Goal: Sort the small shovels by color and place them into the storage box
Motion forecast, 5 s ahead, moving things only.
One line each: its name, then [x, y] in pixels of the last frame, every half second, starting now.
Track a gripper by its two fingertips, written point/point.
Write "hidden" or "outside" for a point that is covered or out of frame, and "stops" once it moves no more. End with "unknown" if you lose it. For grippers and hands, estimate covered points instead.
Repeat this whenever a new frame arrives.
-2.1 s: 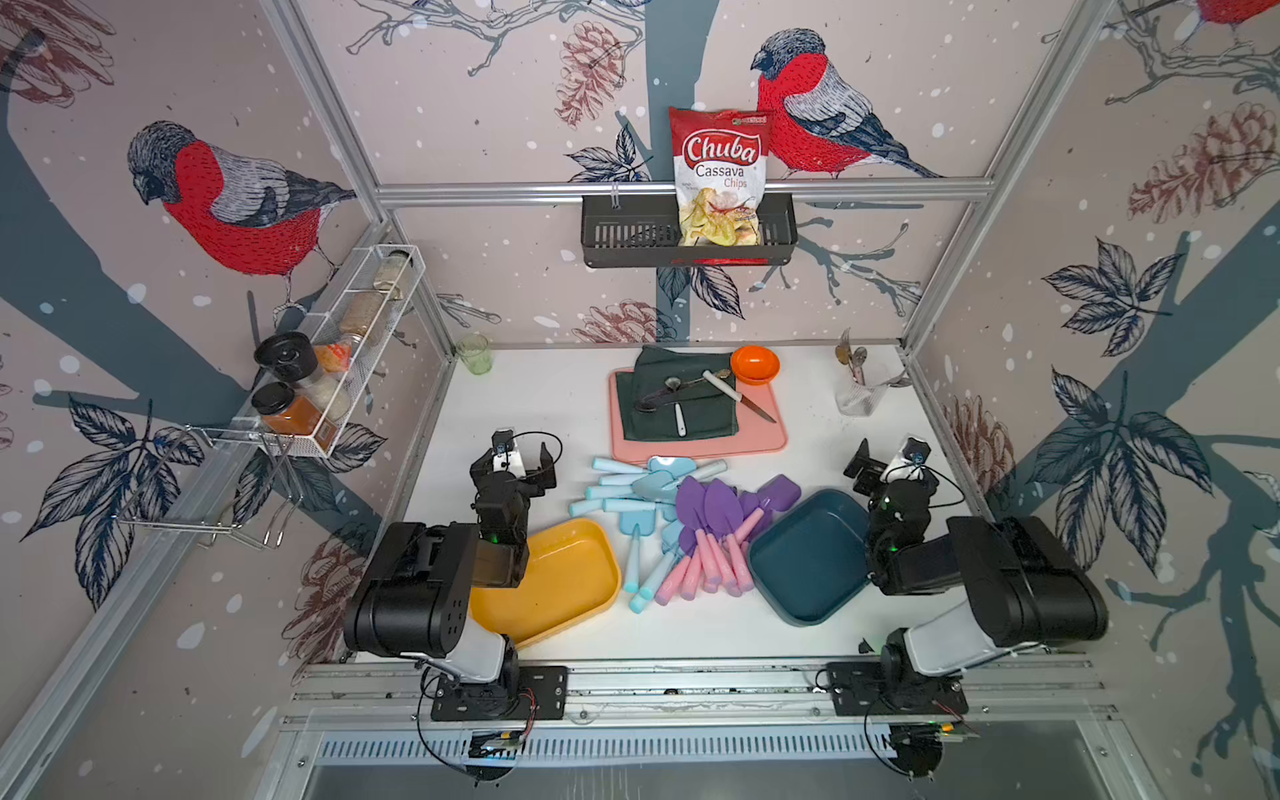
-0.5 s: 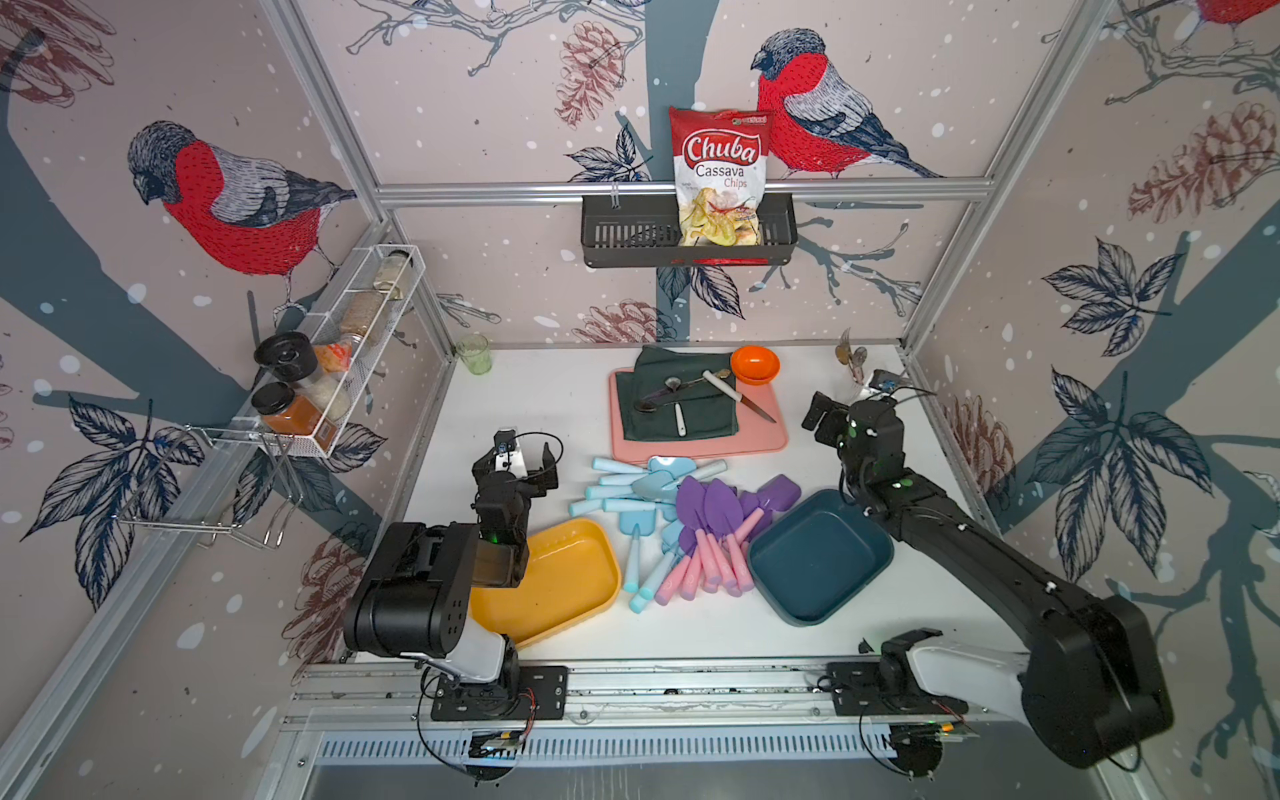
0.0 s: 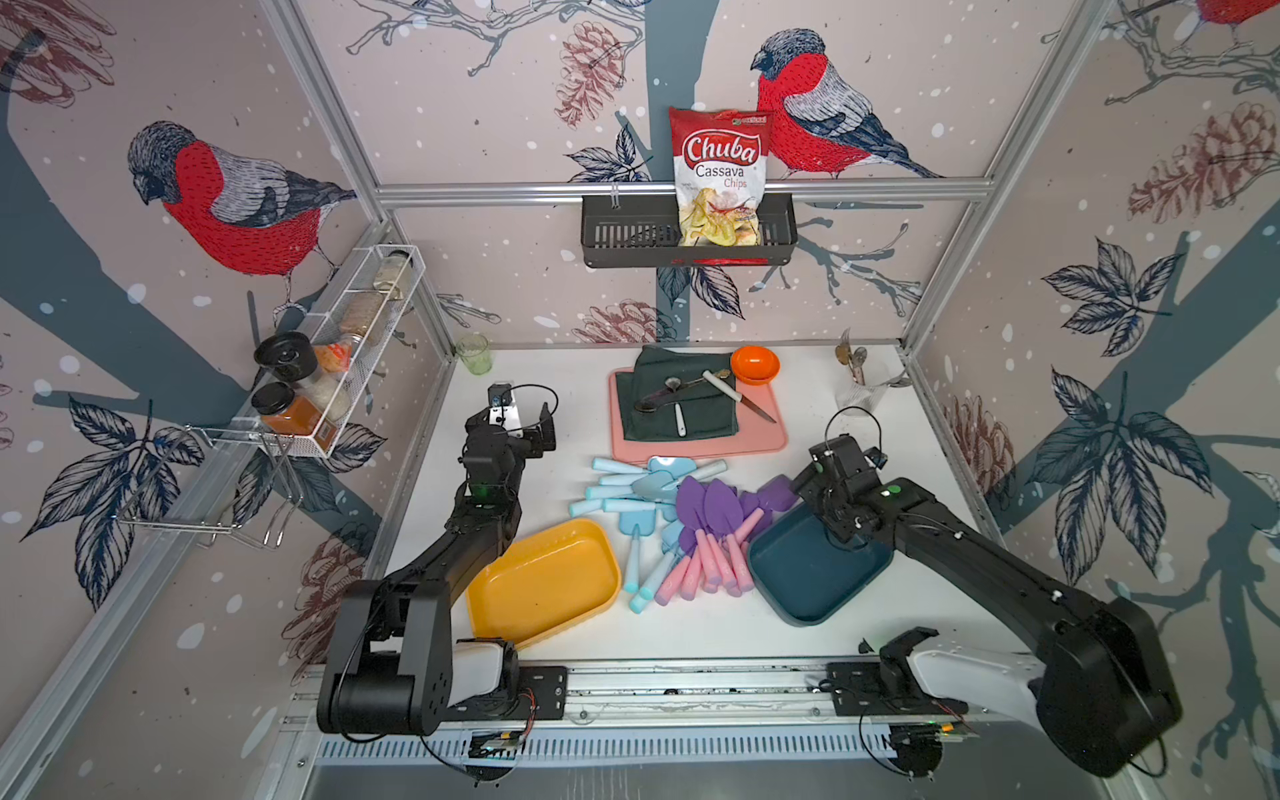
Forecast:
dark teal storage box: [820, 556] [818, 554] [831, 541] [856, 526] [863, 522] stops
robot's left gripper: [492, 408]/[544, 406] [502, 433]/[551, 435] [512, 433]/[560, 439] [525, 436]/[571, 447] [534, 429]/[580, 441] [537, 430]/[582, 442] [549, 432]/[592, 444] [554, 439]/[596, 451] stops
robot's right gripper: [799, 483]/[830, 515] [806, 487]/[819, 499] [793, 483]/[805, 484] [798, 482]/[808, 481] [798, 487]/[821, 486] [789, 494]/[807, 495] [766, 471]/[785, 474] [746, 512]/[761, 519] [751, 513]/[765, 521] [742, 499]/[757, 506] [748, 504]/[761, 510]

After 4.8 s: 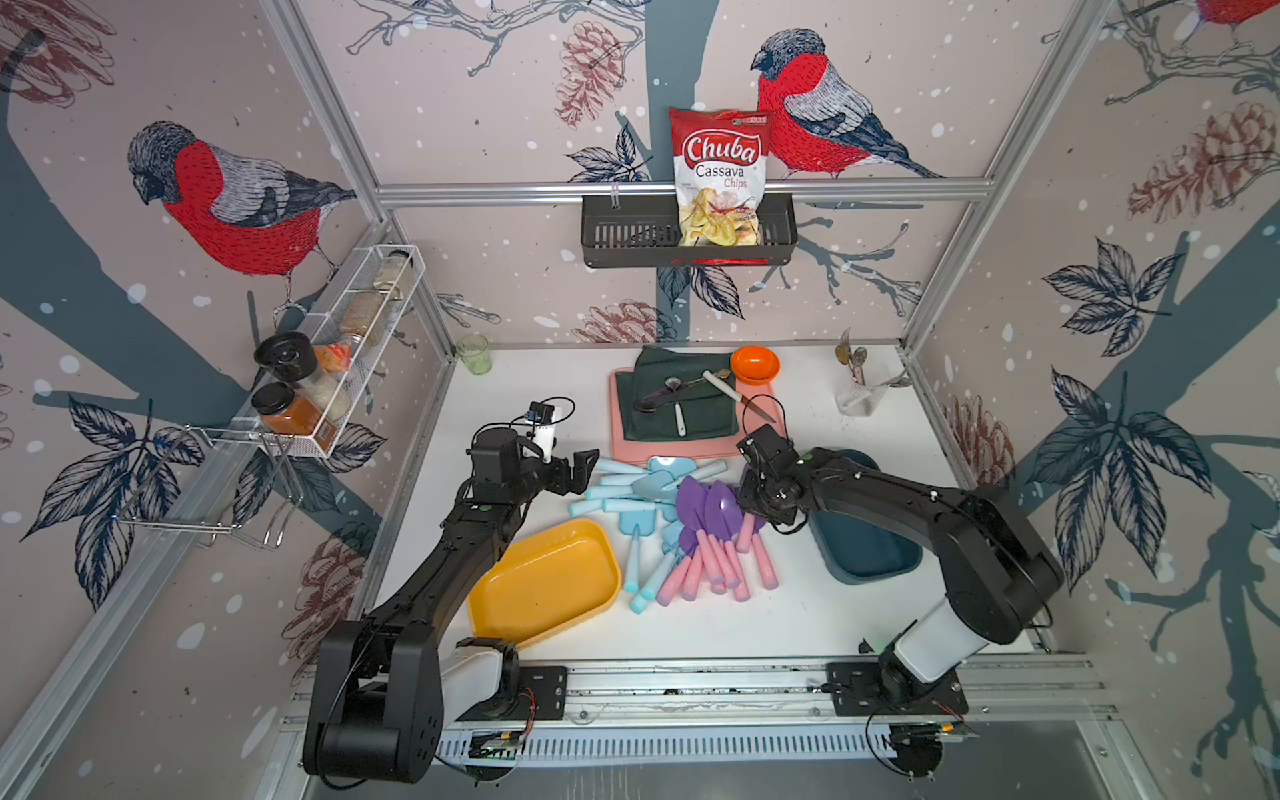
purple square shovel with pink handle: [752, 510] [756, 508] [758, 488] [743, 484] [729, 498] [723, 502] [731, 492] [726, 468] stops
robot's left gripper: [556, 440]/[597, 452] [556, 438]/[597, 451] [573, 417]/[609, 440] [639, 415]/[644, 453] [672, 460]/[665, 493] [687, 474]/[682, 491] [685, 472]/[685, 474] [680, 450]/[681, 451] [686, 462]/[687, 462] stops
robot's right gripper: [746, 503]/[759, 509] [751, 508]/[761, 512] [752, 489]/[762, 492] [737, 487]/[744, 481] [730, 509]/[731, 500] [730, 519]/[730, 511] [744, 489]/[749, 468] [746, 458]/[759, 432] [745, 455]/[753, 428] [742, 473]/[745, 447] [742, 473]/[744, 456]

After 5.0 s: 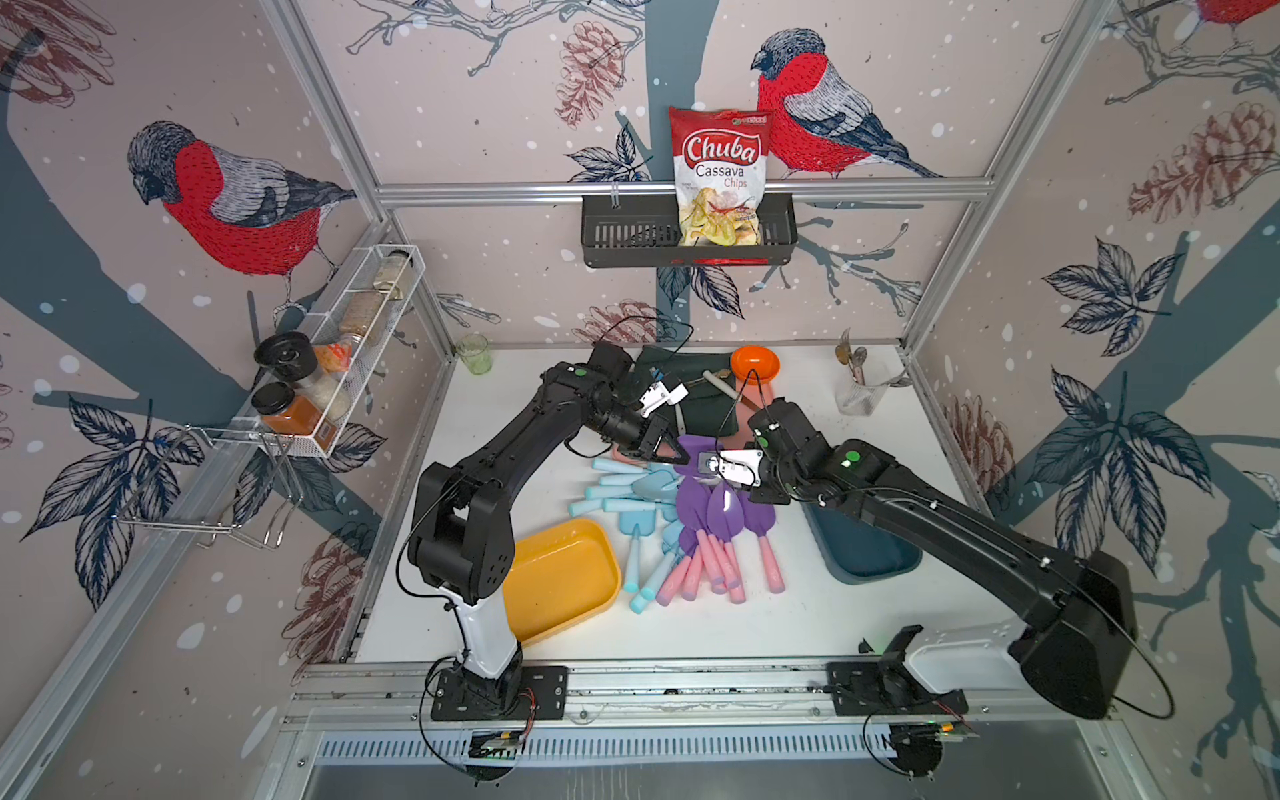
dark teal storage box: [860, 516] [860, 516] [860, 516] [860, 516] [858, 515] [847, 510] [825, 500] [820, 498] [820, 498] [823, 498] [840, 498]
purple square shovel with pink handle: [724, 460] [736, 442] [794, 451] [841, 467] [841, 504] [817, 503] [799, 499] [796, 501] [796, 504] [798, 504] [810, 504]
robot's left gripper: [686, 460]/[687, 460] [676, 451]/[690, 455] [652, 437]/[680, 450] [644, 434]/[675, 448] [643, 435]/[674, 448] [640, 438]/[671, 452] [639, 439]/[671, 453] [639, 439]/[670, 453] [635, 442]/[668, 456] stops
robot's right gripper: [742, 473]/[744, 456] [756, 456]/[759, 445] [795, 454]/[804, 450] [829, 464]/[840, 464] [841, 525]/[852, 526] [804, 523]/[815, 522] [794, 511]/[804, 510] [787, 515]/[805, 513] [774, 471]/[802, 472] [767, 485]/[792, 488] [786, 479]/[812, 484]

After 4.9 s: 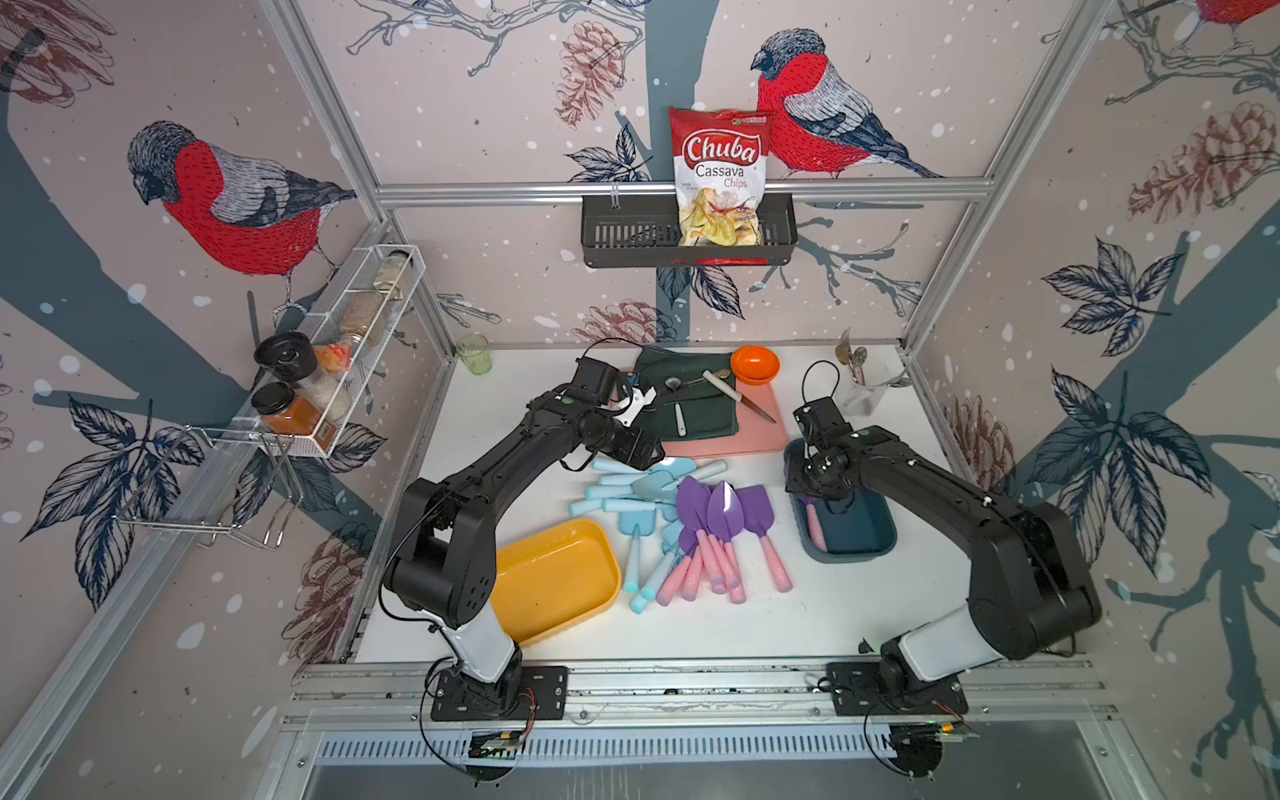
purple square shovel with pink handle: [766, 534] [766, 534] [770, 536] [771, 536] [774, 515] [786, 487] [811, 493] [836, 499] [846, 502] stops
robot's left gripper: [629, 441]/[662, 456] [626, 452]/[657, 473] [608, 466]/[640, 485] [610, 463]/[641, 483] [611, 463]/[642, 482] [620, 455]/[650, 472] [620, 457]/[650, 474] [620, 458]/[649, 475] [618, 457]/[648, 475] [617, 457]/[648, 475] [608, 461]/[640, 481]
robot's right gripper: [787, 483]/[812, 488] [748, 506]/[776, 504] [762, 553]/[784, 554] [764, 545]/[781, 545] [764, 546]/[773, 546] [818, 472]/[828, 475] [846, 510]/[856, 513] [840, 507]/[850, 509] [841, 510]/[860, 512] [833, 490]/[856, 491] [729, 512]/[747, 511]

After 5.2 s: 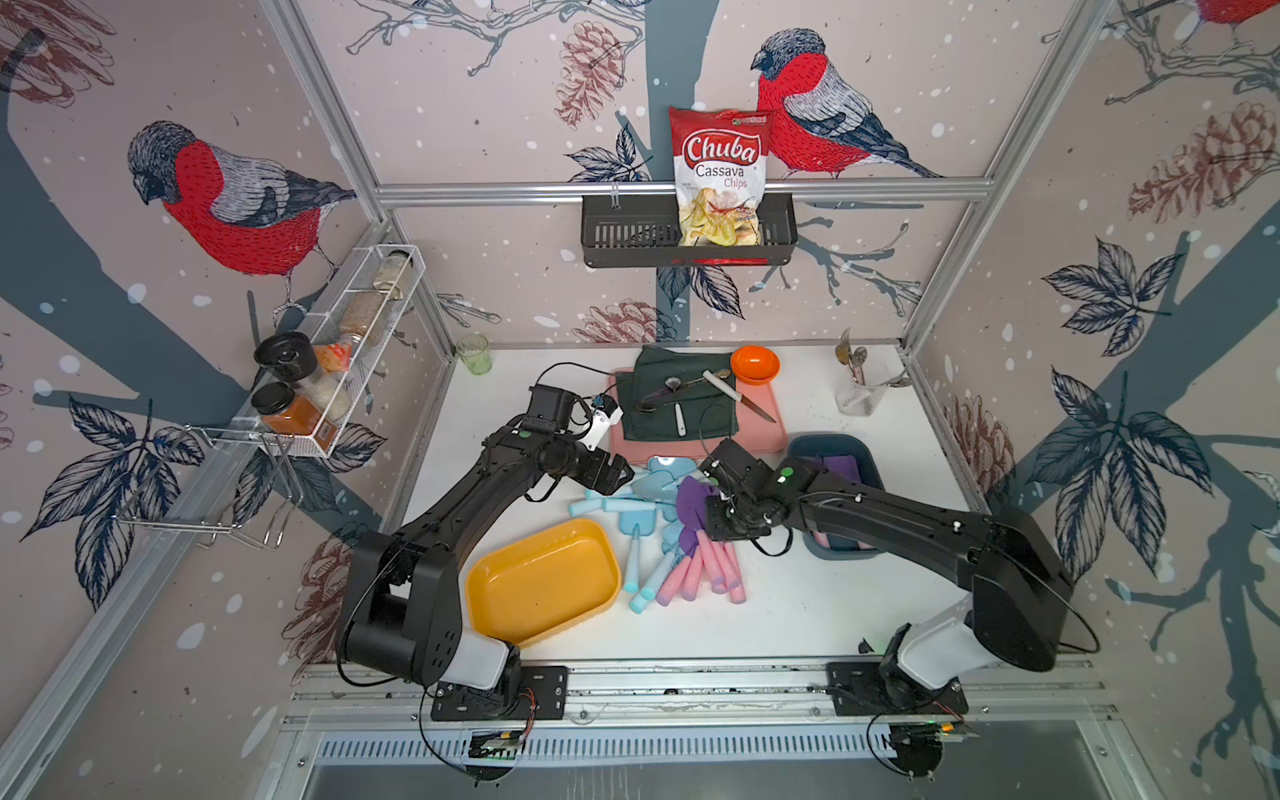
purple pointed shovel with pink handle: [728, 540] [738, 549] [772, 570] [770, 570] [770, 570] [770, 570] [769, 574] [772, 560] [782, 512] [828, 488] [839, 496]
robot's right gripper: [705, 528]/[723, 528] [686, 549]/[703, 548] [686, 540]/[704, 537] [749, 551]/[765, 559] [768, 578]/[782, 594] [764, 573]/[780, 587] [758, 581]/[775, 593] [759, 588]/[766, 592] [755, 549]/[764, 553] [853, 485]/[862, 488] [829, 507]/[839, 509]

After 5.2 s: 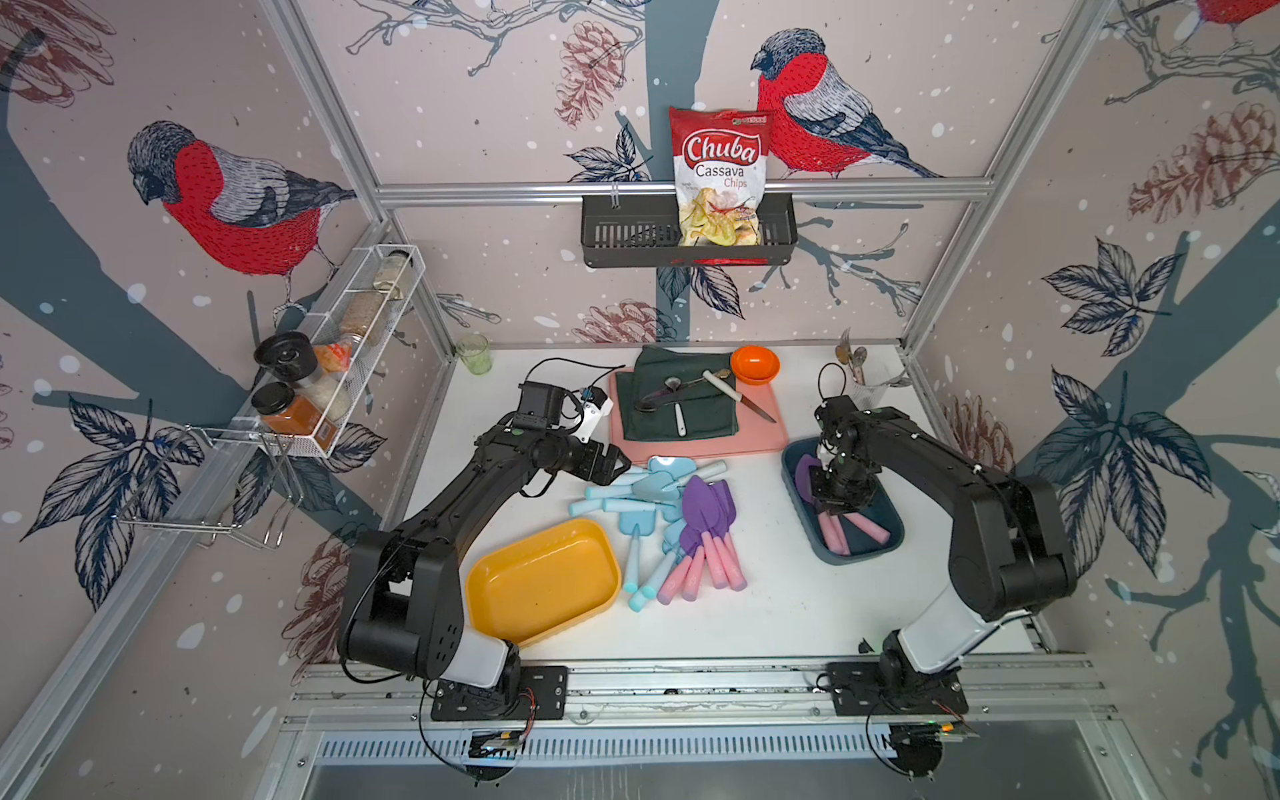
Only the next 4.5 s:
robot's right gripper: [815, 512]/[829, 513] [814, 495]/[837, 499] [842, 505]/[869, 515] [835, 523]/[858, 529] [834, 525]/[857, 529] [835, 517]/[847, 519] [838, 508]/[850, 510] [832, 494]/[861, 499] [790, 480]/[822, 491] [766, 484]/[795, 494]

